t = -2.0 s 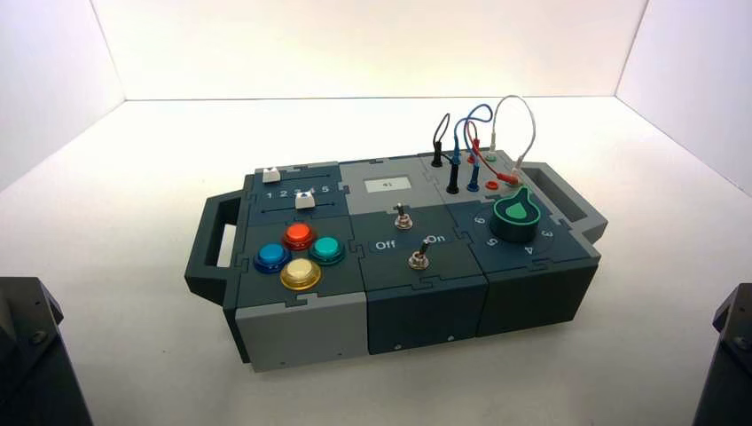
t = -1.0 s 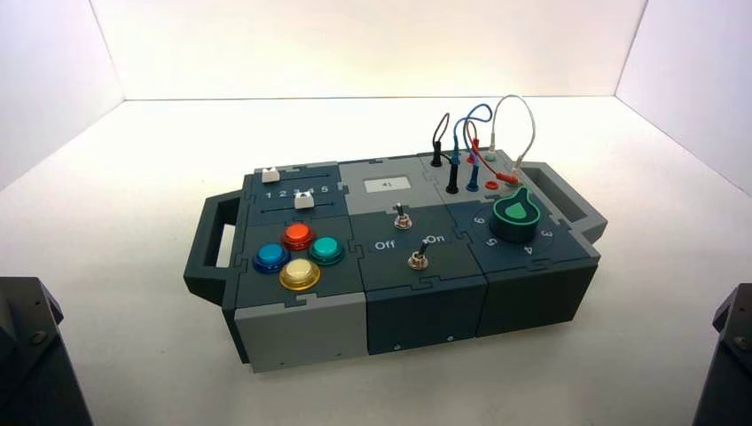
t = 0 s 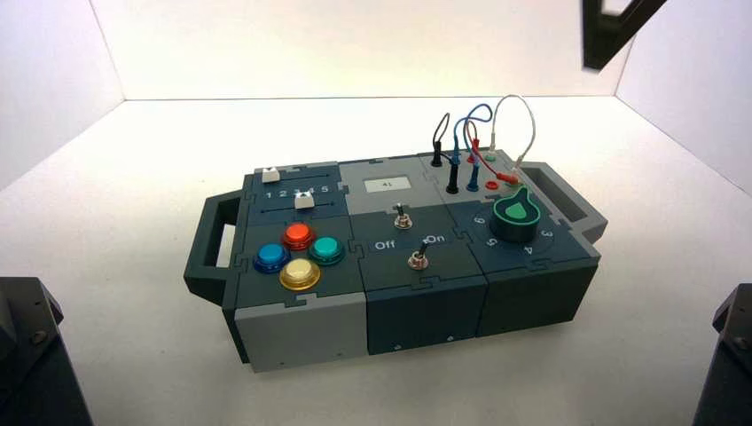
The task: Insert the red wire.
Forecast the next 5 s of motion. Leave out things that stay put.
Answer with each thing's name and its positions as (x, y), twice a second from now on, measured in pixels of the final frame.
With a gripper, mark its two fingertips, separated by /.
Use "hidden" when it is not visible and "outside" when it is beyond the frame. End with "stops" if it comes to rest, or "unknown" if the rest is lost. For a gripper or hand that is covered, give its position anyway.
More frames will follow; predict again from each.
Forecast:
robot's right gripper: (608, 47)/(616, 28) (574, 125)/(568, 88) (556, 154)/(548, 113) (506, 159)/(501, 118) (508, 171)/(499, 125) (499, 186)/(490, 136) (503, 187)/(492, 135) (506, 195)/(495, 143) (505, 204)/(494, 152) stops

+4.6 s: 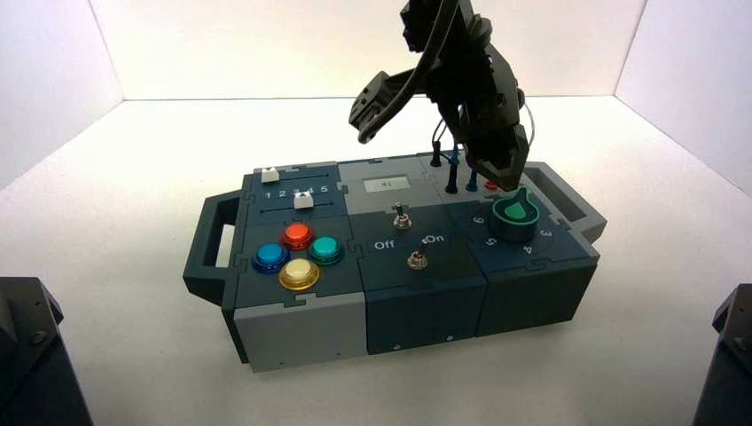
red wire plug: hidden hidden hidden hidden hidden hidden (505, 177) (504, 174) (501, 167) (495, 155) (491, 151)
robot's right gripper: (508, 202)/(497, 151) (510, 202)/(498, 153) (506, 204)/(496, 158) (504, 198)/(497, 166) (502, 188)/(500, 179) (501, 183)/(500, 174) (498, 178)/(497, 169) (497, 170)/(497, 161) (496, 162)/(496, 154) (491, 154)/(491, 146) (482, 144)/(484, 136)

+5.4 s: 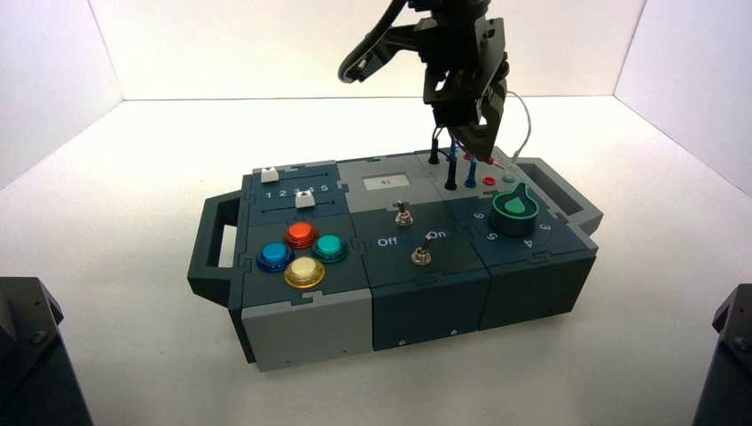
robot's right gripper: (479, 153)/(481, 145) (474, 156)/(478, 147) (472, 152)/(477, 144) (475, 152)/(481, 144) (473, 152)/(479, 144) (470, 149)/(476, 142) (470, 148)/(477, 140) (478, 142)/(486, 134) (484, 134)/(493, 127) (486, 140)/(494, 134) (488, 139)/(497, 134)

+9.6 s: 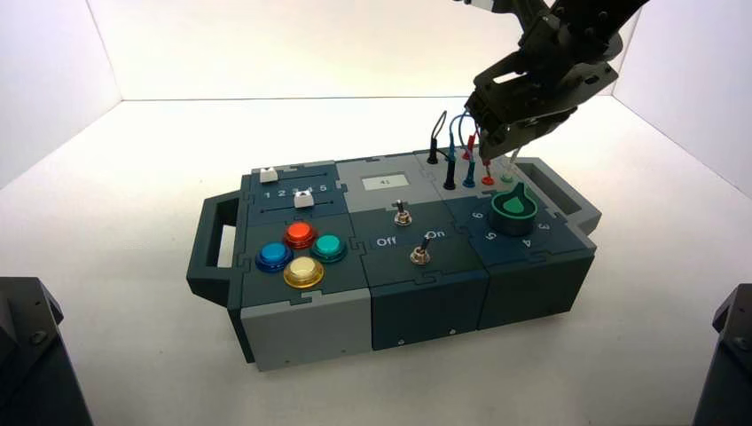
robot's right gripper: (487, 148)/(496, 144) (488, 149)/(497, 145) (487, 150)/(497, 146) (487, 150)/(496, 146) (484, 149)/(493, 145) (485, 153)/(494, 149) (486, 154)/(495, 150) (489, 155)/(498, 151) (496, 155)/(505, 151) (492, 167)/(501, 162) (490, 168)/(499, 163)

